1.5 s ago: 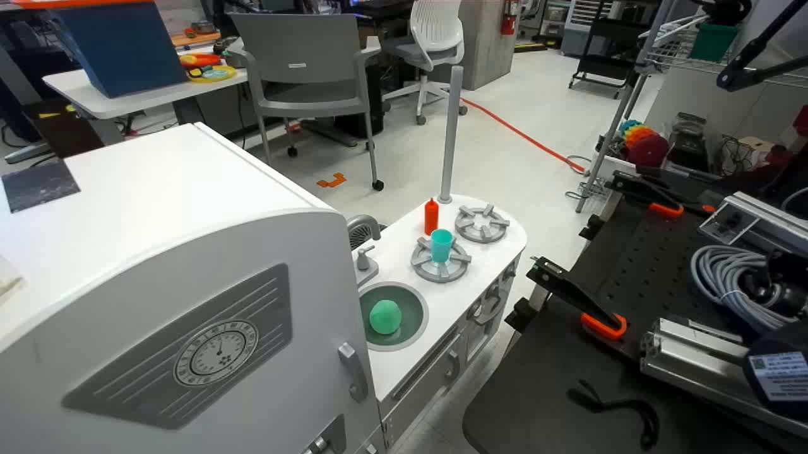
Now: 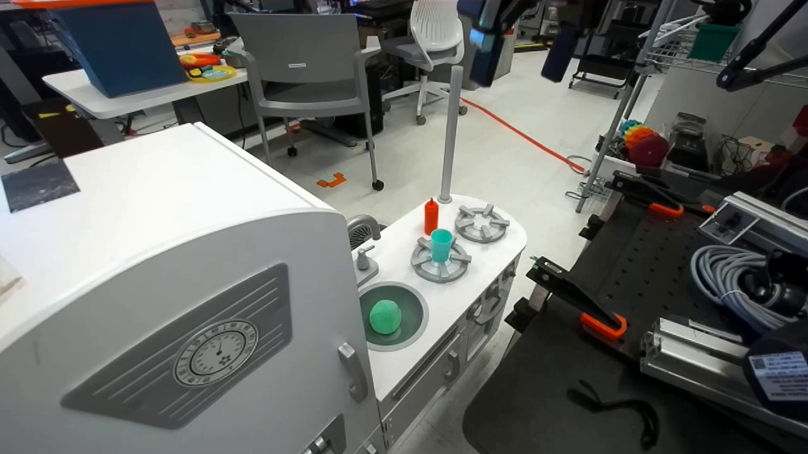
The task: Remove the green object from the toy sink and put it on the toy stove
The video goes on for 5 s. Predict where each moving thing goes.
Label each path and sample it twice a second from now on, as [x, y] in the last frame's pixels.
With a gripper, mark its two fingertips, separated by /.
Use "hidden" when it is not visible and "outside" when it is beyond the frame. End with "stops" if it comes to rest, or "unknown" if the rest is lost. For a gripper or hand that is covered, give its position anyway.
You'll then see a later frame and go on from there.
green plush ball: [385, 317] [385, 317] [385, 317] [385, 317] [386, 316] [388, 316] [389, 315] [389, 316] [388, 316] [404, 294] [438, 246]
gripper: [551, 80]/[485, 85] [478, 147]/[428, 161] [428, 204]/[387, 222] [407, 264]/[370, 287] [402, 297]/[366, 319] [402, 306]/[367, 328] [400, 306]/[380, 318] [392, 315]/[387, 318] [388, 319]/[383, 321] [397, 294]/[392, 296] [443, 219]/[438, 219]

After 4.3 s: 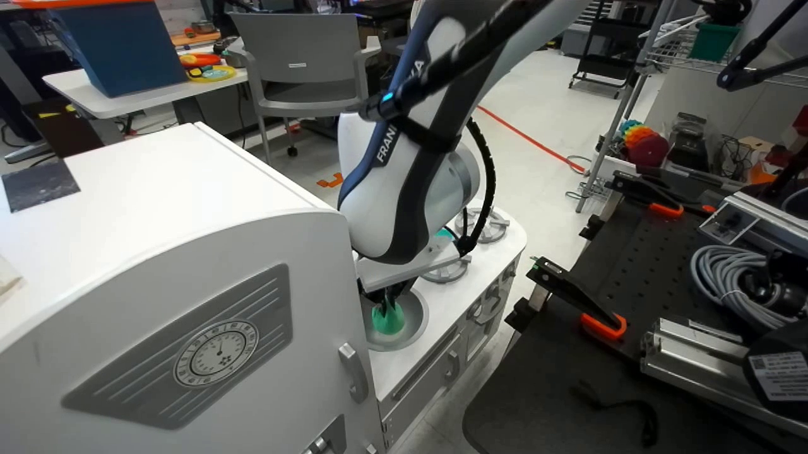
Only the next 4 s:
green plush ball: [388, 317] [422, 269] [456, 221] [478, 193] [478, 203] [477, 213] stops
gripper: [390, 311]/[385, 313] [417, 256]/[412, 257] [468, 193]/[463, 192] [488, 186]/[483, 185] [481, 208]/[477, 208] [480, 218]/[476, 218] [484, 212]/[476, 212] [493, 204]/[466, 204] [473, 213]/[436, 216]

